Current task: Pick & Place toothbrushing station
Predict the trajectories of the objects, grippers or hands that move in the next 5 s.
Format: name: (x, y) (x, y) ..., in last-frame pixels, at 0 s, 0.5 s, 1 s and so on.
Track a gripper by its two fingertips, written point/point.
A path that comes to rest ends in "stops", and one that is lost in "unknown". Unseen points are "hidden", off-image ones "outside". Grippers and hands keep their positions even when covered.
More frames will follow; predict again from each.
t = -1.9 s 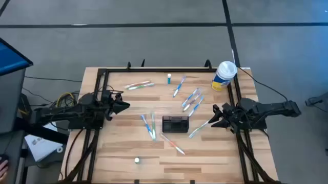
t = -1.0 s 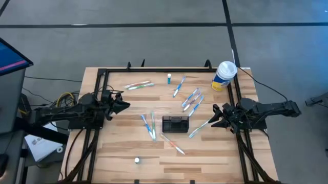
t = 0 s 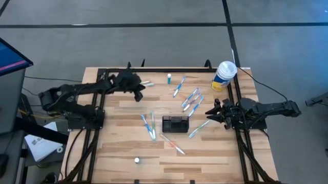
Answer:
green toothbrush: (141, 86) (141, 86) (141, 86) (141, 86) (141, 86) (141, 86) (142, 86) (145, 86) (152, 89) (161, 100) (170, 108)
robot's left gripper: (145, 87)/(145, 88) (147, 88)/(147, 89) (145, 86)/(146, 89) (145, 83)/(147, 86) (144, 84)/(146, 88) (144, 84)/(145, 86) (145, 86)/(145, 86) (149, 83)/(149, 83) (156, 86)/(156, 86) (165, 98)/(165, 98) (173, 107)/(173, 107)
robot's right gripper: (206, 117)/(205, 114) (206, 115)/(205, 111) (205, 113)/(205, 109) (206, 112)/(205, 109) (206, 112)/(205, 109) (206, 112)/(205, 109) (206, 112)/(205, 109) (206, 112)/(205, 108) (207, 111)/(206, 108) (206, 110)/(205, 107) (203, 110)/(202, 106)

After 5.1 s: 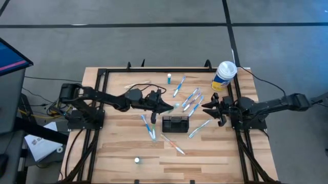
green toothbrush: (172, 109) (171, 114) (171, 114) (171, 114) (171, 114) (172, 115) (173, 116) (178, 115) (184, 114) (187, 113) (189, 114)
robot's left gripper: (174, 108)/(174, 108) (174, 112)/(174, 112) (174, 113)/(174, 113) (174, 112)/(174, 112) (174, 112)/(174, 112) (174, 113)/(174, 113) (174, 112)/(174, 113) (173, 113)/(173, 113) (166, 114)/(166, 114) stops
robot's right gripper: (202, 110)/(201, 106) (190, 112)/(190, 108) (179, 115)/(179, 111) (176, 116)/(175, 111) (176, 114)/(175, 111) (176, 113)/(176, 113) (176, 113)/(176, 113) (182, 112)/(182, 112) (189, 109)/(189, 109) stops

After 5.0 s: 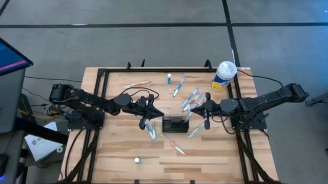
robot's right gripper: (191, 110)/(191, 110) (191, 112)/(191, 112) (192, 113)/(192, 113) (189, 114)/(189, 114) (189, 116)/(189, 114) (190, 117)/(190, 112) (194, 120)/(194, 115) (198, 130)/(197, 127) (197, 134)/(197, 132) (196, 135)/(196, 133) (195, 134)/(194, 130)

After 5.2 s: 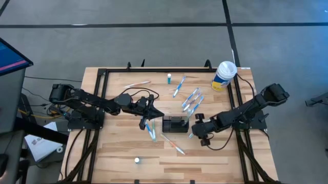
green toothbrush: (200, 128) (200, 128) (199, 129) (200, 130) (201, 133) (201, 132) (198, 127) (196, 124) (195, 121) (198, 118) (199, 117)
robot's right gripper: (195, 134)/(194, 129) (196, 134)/(195, 129) (195, 133)/(195, 130) (196, 133)/(196, 133) (197, 135)/(197, 135) (197, 133)/(197, 133) (194, 128)/(194, 128) (189, 123)/(189, 123) (188, 121)/(188, 121) (192, 116)/(192, 116) (195, 114)/(195, 114)

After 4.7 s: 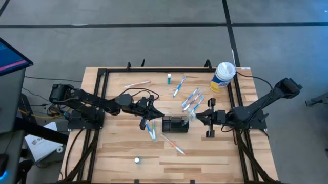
green toothbrush: (198, 117) (199, 117) (194, 117) (192, 117) (190, 117) (187, 118) (186, 118) stops
robot's right gripper: (193, 115)/(193, 115) (195, 114)/(195, 114) (191, 114)/(191, 114) (187, 114)/(187, 114) (188, 114)/(188, 114) (187, 113)/(187, 113) (185, 114)/(185, 114) (185, 116)/(185, 116) (185, 116)/(185, 116) (185, 118)/(186, 115) (186, 121)/(186, 117)

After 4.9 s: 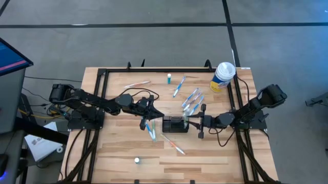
robot's left gripper: (164, 116)/(164, 116) (164, 116)/(164, 116) (164, 116)/(164, 116) (162, 119)/(162, 119) (152, 125)/(152, 125) (151, 126)/(152, 127) (152, 121)/(154, 122) (153, 122)/(155, 123) (151, 118)/(154, 118) (153, 118)/(155, 118) (155, 118)/(155, 118)
robot's right gripper: (186, 121)/(186, 117) (186, 122)/(186, 118) (186, 123)/(186, 119) (187, 127)/(187, 123) (180, 132)/(180, 128) (177, 134)/(177, 130) stops

